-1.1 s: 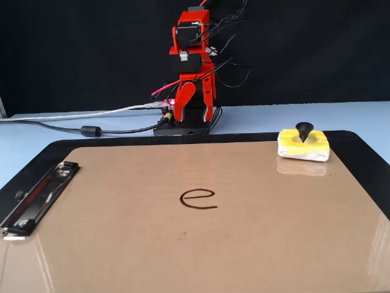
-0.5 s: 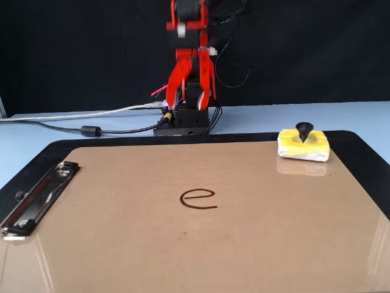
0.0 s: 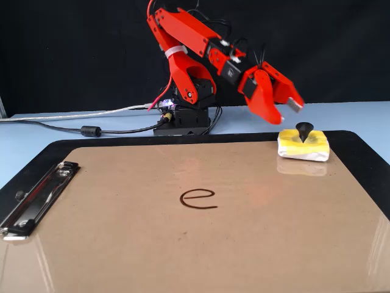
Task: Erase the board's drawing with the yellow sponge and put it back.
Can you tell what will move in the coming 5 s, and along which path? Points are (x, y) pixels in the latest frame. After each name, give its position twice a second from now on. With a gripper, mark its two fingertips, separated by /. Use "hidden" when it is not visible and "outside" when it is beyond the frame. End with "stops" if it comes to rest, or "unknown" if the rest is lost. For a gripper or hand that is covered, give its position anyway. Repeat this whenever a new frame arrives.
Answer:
yellow sponge with black knob: (303, 144) (303, 144) (309, 145) (268, 121) (183, 153) (182, 185) (186, 187) (197, 170) (205, 168) (211, 177) (202, 161)
red robot gripper: (280, 122)/(300, 110) (297, 142)/(313, 128) (311, 146)/(322, 136) (267, 122)/(283, 114) (169, 153)/(188, 153) (169, 188)/(186, 188) (175, 192)/(190, 192) (188, 175)/(202, 174) (198, 174)/(212, 173) (205, 183)/(220, 182) (195, 166)/(208, 166)

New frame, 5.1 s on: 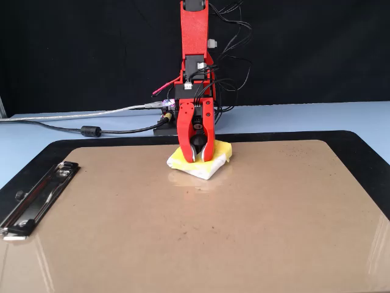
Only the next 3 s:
yellow sponge with black knob: (199, 157) (195, 176) (260, 151) (311, 134) (310, 148) stops
red robot gripper: (192, 162)/(205, 161) (186, 181)/(200, 181) (262, 156)/(275, 152) (320, 129)/(334, 120) (275, 97)/(301, 86) (194, 105)/(223, 104) (177, 126)/(203, 127)

